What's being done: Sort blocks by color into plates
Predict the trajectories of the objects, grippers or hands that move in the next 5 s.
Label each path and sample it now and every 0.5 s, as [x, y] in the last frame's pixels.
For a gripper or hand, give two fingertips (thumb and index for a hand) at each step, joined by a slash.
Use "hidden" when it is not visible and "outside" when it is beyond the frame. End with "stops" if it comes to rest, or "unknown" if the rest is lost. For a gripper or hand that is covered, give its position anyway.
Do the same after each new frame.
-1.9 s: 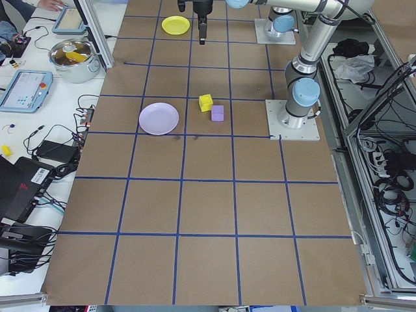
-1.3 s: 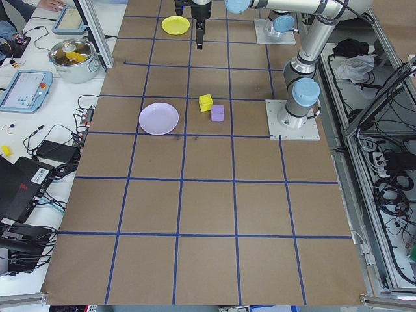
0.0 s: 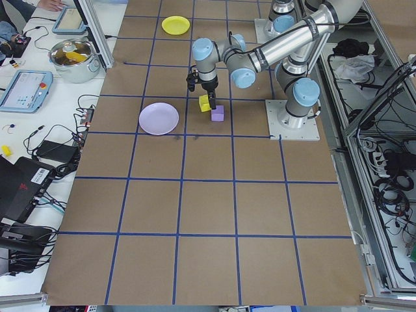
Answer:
purple block: [218, 113] [218, 113] [218, 113] [217, 113] [215, 114] [204, 114] [183, 114] [165, 114] [160, 117] [160, 122] [160, 122]
human hand: [61, 3]/[65, 6] [61, 3]/[65, 6] [61, 3]/[65, 6] [61, 3]/[64, 6] [60, 3]/[64, 6] [55, 2]/[57, 5] [47, 1]/[48, 3] outside outside outside outside
robot's left gripper: [214, 109]/[213, 96] [215, 116]/[214, 102] [218, 118]/[217, 106] [219, 115]/[219, 112] [219, 112]/[219, 112] [212, 111]/[212, 111] [179, 110]/[179, 110] [164, 110]/[164, 107] [160, 118]/[161, 106] [158, 118]/[158, 104] [167, 96]/[166, 83]

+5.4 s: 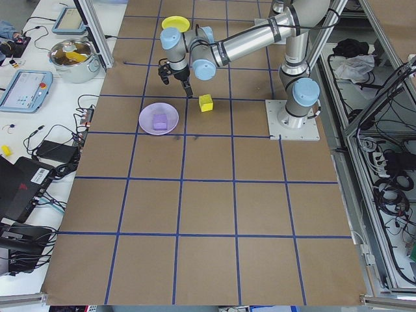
yellow block: [206, 103] [206, 103] [206, 103] [206, 103] [206, 88] [205, 71] [205, 63] [207, 61] stops
robot's left gripper: [189, 97]/[184, 85] [201, 102]/[194, 91] [206, 107]/[200, 96] [207, 105]/[206, 103] [204, 101]/[204, 99] [203, 76]/[202, 74] [209, 58]/[208, 55] [211, 59]/[208, 49] [207, 59]/[205, 49] [201, 55]/[201, 44] [190, 63]/[189, 51]

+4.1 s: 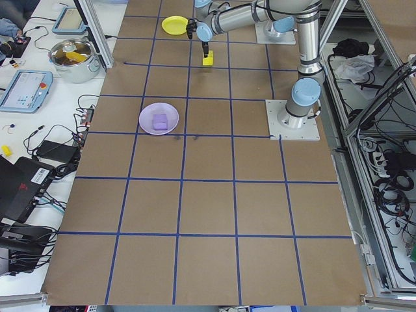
yellow block: [208, 58] [208, 58] [208, 58] [208, 58] [208, 58] [208, 58] [208, 58] [207, 57] [204, 54] [200, 51] [192, 39]
human hand: outside outside outside [12, 11]/[14, 15] [29, 8]/[32, 12] [46, 4]/[49, 8] [60, 1]/[63, 4] stops
robot's left gripper: [206, 58]/[204, 47] [198, 55]/[198, 44] [187, 66]/[186, 53] [182, 50]/[179, 38] [180, 39]/[177, 26] [182, 32]/[180, 19] [184, 29]/[182, 15] stops
robot's right gripper: outside outside [185, 1]/outside [192, 21]/[191, 12] [201, 41]/[201, 31] [210, 52]/[209, 42] [211, 57]/[210, 47] [208, 61]/[208, 59] [206, 61]/[206, 61] [199, 54]/[199, 54] [183, 29]/[183, 29]

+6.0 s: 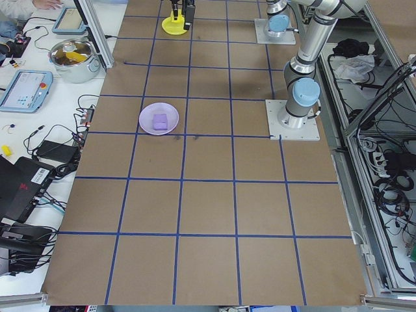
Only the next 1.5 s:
robot's right gripper: [175, 20]/[174, 16] [170, 19]/[169, 10] [170, 8]/outside outside

